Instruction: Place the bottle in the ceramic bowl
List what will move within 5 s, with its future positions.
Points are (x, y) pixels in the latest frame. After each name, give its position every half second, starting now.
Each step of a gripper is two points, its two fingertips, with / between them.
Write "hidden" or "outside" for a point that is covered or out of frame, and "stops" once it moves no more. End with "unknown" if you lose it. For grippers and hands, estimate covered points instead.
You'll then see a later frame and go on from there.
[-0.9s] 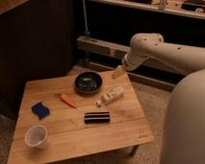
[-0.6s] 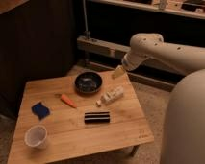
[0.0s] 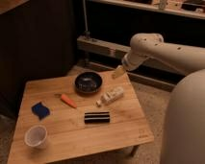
robot gripper: (113, 78)/(124, 62) (113, 78)/(124, 62) (113, 78)/(123, 62) (117, 83)/(124, 63) (120, 85)/(122, 63) (122, 88)/(118, 65) (118, 94)/(112, 72) (116, 100)/(107, 78) (116, 103)/(105, 83) (116, 106)/(105, 86) (115, 108)/(105, 88)

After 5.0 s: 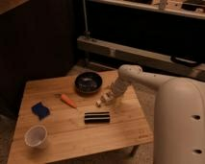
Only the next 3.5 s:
clear plastic bottle with white cap: (111, 96) (111, 96) (113, 101) (117, 98) (118, 77) (108, 78) (98, 79) (88, 80)
robot gripper: (115, 108)/(105, 88) (112, 108)/(103, 90) (111, 108)/(105, 97) (113, 105)/(108, 95) (114, 83)/(109, 74) (105, 84)/(100, 75) (96, 85)/(91, 76) (87, 86)/(81, 78)

